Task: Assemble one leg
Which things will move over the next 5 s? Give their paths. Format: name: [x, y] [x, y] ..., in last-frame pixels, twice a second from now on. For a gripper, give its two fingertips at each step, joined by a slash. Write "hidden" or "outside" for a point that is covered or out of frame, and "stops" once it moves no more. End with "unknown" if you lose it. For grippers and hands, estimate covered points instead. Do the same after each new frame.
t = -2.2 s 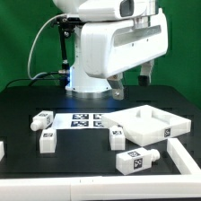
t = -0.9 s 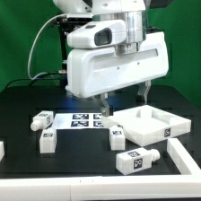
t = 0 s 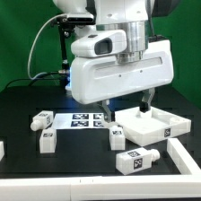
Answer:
white square table leg: [137, 161] [137, 161] [137, 161] [137, 161] [137, 161] [137, 161] [137, 161] [139, 162] [128, 150] [115, 135] [93, 116]
gripper: [113, 120]/[142, 112] [107, 133]/[135, 123] [103, 136]/[125, 123] [107, 141]/[133, 129] [113, 140]/[147, 134] [116, 139]/[150, 138] [125, 149]/[148, 158] [136, 156]/[153, 164] [119, 141]/[130, 143] [112, 129]/[124, 130] [89, 114]/[102, 113]

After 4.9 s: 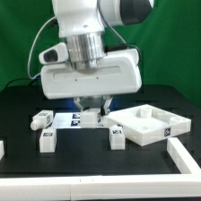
white square table leg: [92, 117] [84, 119] [75, 121] [71, 121] [70, 122] [71, 124] [76, 131] [74, 130] stops
gripper: [90, 117]/[103, 117] [87, 116]/[101, 114] [65, 120]/[78, 119] [65, 120]/[77, 119] [63, 121]/[76, 120] [68, 124]/[80, 122] [71, 129]/[83, 127] [68, 128]/[80, 127] [64, 129]/[82, 126] [64, 117]/[92, 113] [99, 126]/[128, 124]

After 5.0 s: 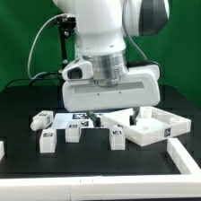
white square table leg: [117, 138] [117, 138] [117, 138] [97, 129] [73, 119] [48, 109] [30, 113] [13, 120] [12, 128] [15, 131] [15, 131]
gripper: [99, 126]/[128, 124] [99, 128]/[128, 127] [99, 139]/[129, 138] [100, 142]/[122, 141] [98, 126]/[111, 125] [46, 111]/[59, 110] [41, 115]/[55, 113] [4, 122]/[17, 120] [6, 134]/[18, 132] [5, 133]/[28, 129] [48, 112]/[76, 108]

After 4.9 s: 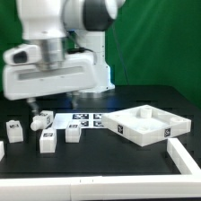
white square tabletop: [146, 124] [146, 124] [146, 124] [146, 124] [146, 124] [145, 124] [138, 118] [123, 103] [127, 110] [133, 118] [132, 129]
gripper: [35, 114]/[64, 110] [68, 111]/[96, 107] [91, 111]/[117, 107] [107, 115]/[130, 111] [110, 133]/[132, 128] [114, 133]/[130, 130] [107, 121]/[109, 121] [84, 103]/[86, 103] [87, 108]/[90, 108] [92, 118]/[94, 118] [90, 131]/[92, 131]

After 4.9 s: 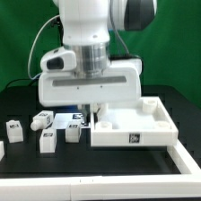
white square tabletop: [132, 122] [133, 147] [133, 150] [137, 158] [139, 163] stops
gripper: [91, 123]/[93, 123] [88, 146]/[91, 146] [88, 150]/[91, 150] [93, 165]/[96, 165] [88, 164]/[100, 164] [57, 130]/[90, 128] [43, 124]/[77, 122] [33, 136]/[64, 135] [31, 138]/[62, 137] [33, 141]/[63, 142] [38, 142]/[58, 142]

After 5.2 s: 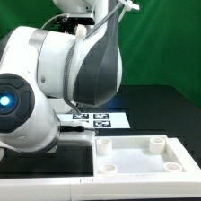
white square table leg: [48, 140] [62, 114] [85, 107] [115, 104] [137, 103] [145, 108] [162, 113] [170, 125] [176, 140] [176, 147] [175, 147]
gripper: [40, 142]/[55, 142] [48, 122]/[63, 122] [62, 108]/[77, 108] [109, 92]/[125, 92] [129, 87]/[145, 87] [136, 89]/[153, 88] [151, 93]/[169, 92] [163, 110]/[179, 109] [167, 124]/[184, 123] [168, 131]/[184, 130] [167, 131]/[183, 130]

